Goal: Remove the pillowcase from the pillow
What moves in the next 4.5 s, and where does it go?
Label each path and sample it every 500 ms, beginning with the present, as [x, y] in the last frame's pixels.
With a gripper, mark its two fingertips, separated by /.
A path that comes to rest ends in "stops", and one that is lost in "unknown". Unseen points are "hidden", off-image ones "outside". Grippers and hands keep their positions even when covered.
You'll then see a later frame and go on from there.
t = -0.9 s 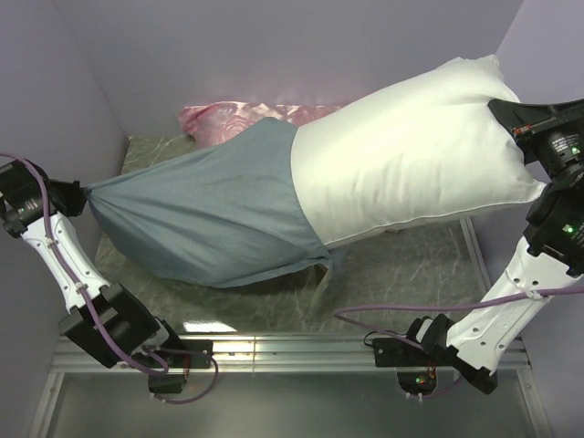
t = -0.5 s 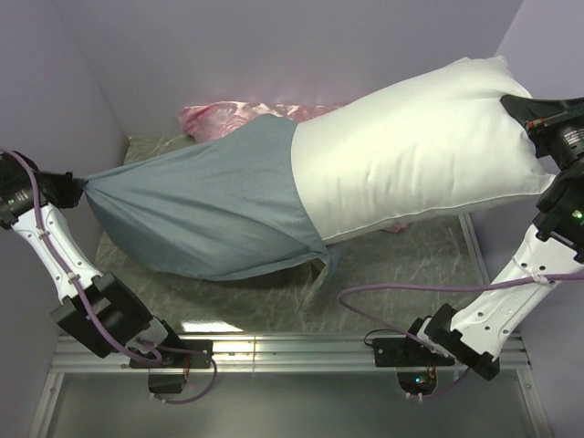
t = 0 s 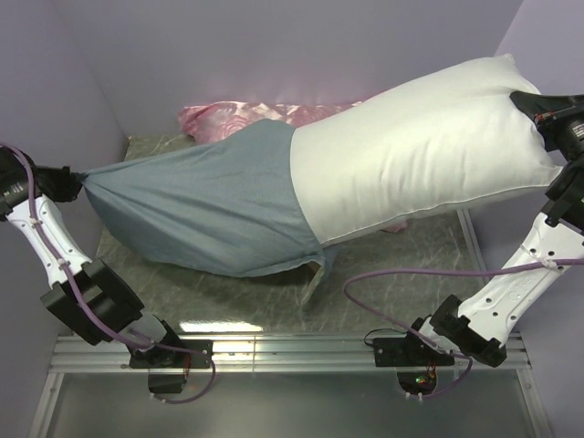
white pillow: [408, 155] [424, 153] [432, 161] [402, 166] [398, 173] [368, 210] [359, 225] [360, 234] [362, 241] [363, 242]
blue-grey pillowcase: [219, 203] [219, 206] [223, 213] [224, 221] [236, 223] [218, 222] [209, 221] stops
robot's left gripper: [84, 177]/[84, 177] [88, 172]/[88, 172] [96, 167]/[96, 167] [125, 193]/[134, 167] [172, 179]/[192, 163] [202, 216]/[226, 203] [166, 200]/[196, 184] [148, 203]/[179, 186] [180, 197]/[213, 187] [184, 219]/[215, 212]
robot's right gripper: [517, 95]/[517, 96] [532, 87]/[532, 88] [528, 87]/[527, 87] [458, 101]/[458, 101] [460, 117]/[461, 117] [446, 186]/[455, 198] [442, 193]/[465, 215] [454, 214]/[478, 241] [416, 196]/[443, 217] [352, 216]/[380, 223]

